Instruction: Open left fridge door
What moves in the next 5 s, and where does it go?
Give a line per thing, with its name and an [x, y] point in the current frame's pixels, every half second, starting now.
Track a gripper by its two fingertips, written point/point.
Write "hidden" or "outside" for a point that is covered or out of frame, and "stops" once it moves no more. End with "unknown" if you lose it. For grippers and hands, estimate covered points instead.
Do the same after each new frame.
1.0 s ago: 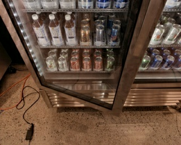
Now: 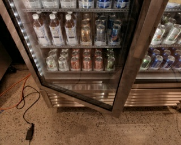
glass fridge door with steel frame: [85, 46] [85, 47] [85, 47] [85, 47] [85, 48] [85, 48] [95, 49] [106, 49] [109, 48] [113, 50] [117, 52]
robot gripper: outside outside outside outside [137, 5]/[137, 1] [135, 11]/[135, 6] [134, 16]/[134, 12] [133, 20]/[133, 15] [132, 20]/[132, 15] [125, 20]/[126, 15] [118, 20]/[119, 16]

